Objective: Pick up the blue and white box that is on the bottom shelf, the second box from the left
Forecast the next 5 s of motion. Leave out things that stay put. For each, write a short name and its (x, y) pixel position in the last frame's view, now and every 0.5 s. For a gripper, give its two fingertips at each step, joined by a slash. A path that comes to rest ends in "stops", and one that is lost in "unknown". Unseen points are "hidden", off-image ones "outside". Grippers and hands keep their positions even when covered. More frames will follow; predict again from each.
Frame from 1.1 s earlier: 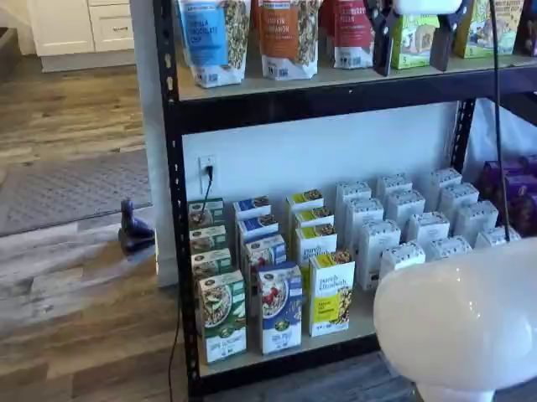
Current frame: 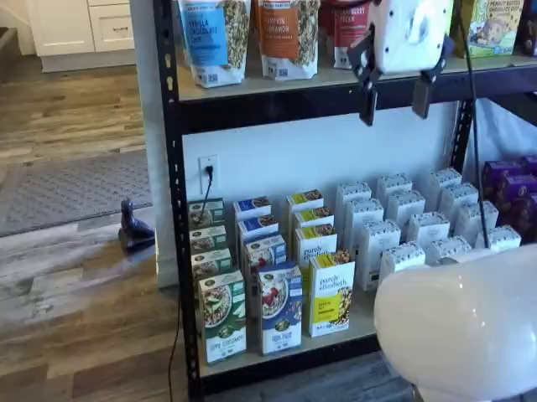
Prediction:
robot gripper: (368, 124)/(422, 116) (348, 156)/(399, 150) (328, 188)/(376, 183) (317, 223)/(363, 217) (309, 252)/(353, 246) (301, 268)/(343, 261) (292, 271)/(332, 264) (283, 271)/(322, 265) (276, 271)/(314, 265) (273, 279)/(310, 273) (274, 280)/(309, 274)

